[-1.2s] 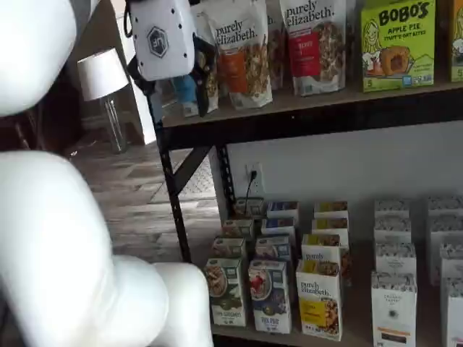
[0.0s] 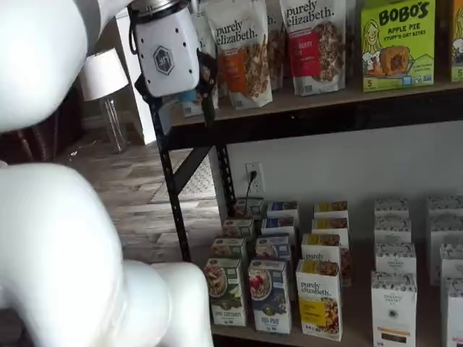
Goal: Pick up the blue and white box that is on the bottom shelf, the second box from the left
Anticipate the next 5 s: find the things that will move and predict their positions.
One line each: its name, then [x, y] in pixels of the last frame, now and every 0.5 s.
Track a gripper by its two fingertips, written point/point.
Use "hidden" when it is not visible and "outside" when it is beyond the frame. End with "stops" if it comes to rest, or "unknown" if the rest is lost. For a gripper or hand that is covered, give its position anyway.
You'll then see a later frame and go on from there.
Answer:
gripper: [167, 127]/[207, 120] [177, 145]/[215, 138] [186, 168]/[223, 164] [194, 188]/[230, 186] [202, 203]/[238, 201] [210, 220]/[245, 219] [213, 235]/[246, 235] [212, 248]/[244, 249] [213, 254]/[244, 256] [217, 260]/[247, 261] [223, 264]/[251, 263]

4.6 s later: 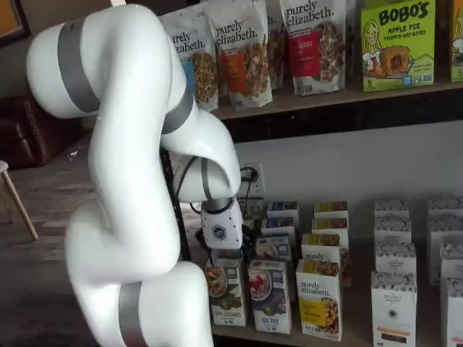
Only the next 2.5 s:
gripper: [218, 261]/[247, 261] [224, 264]/[253, 263] [230, 263]/[258, 261] [234, 265]/[262, 264] [238, 268]/[265, 267] [236, 269]/[263, 268]

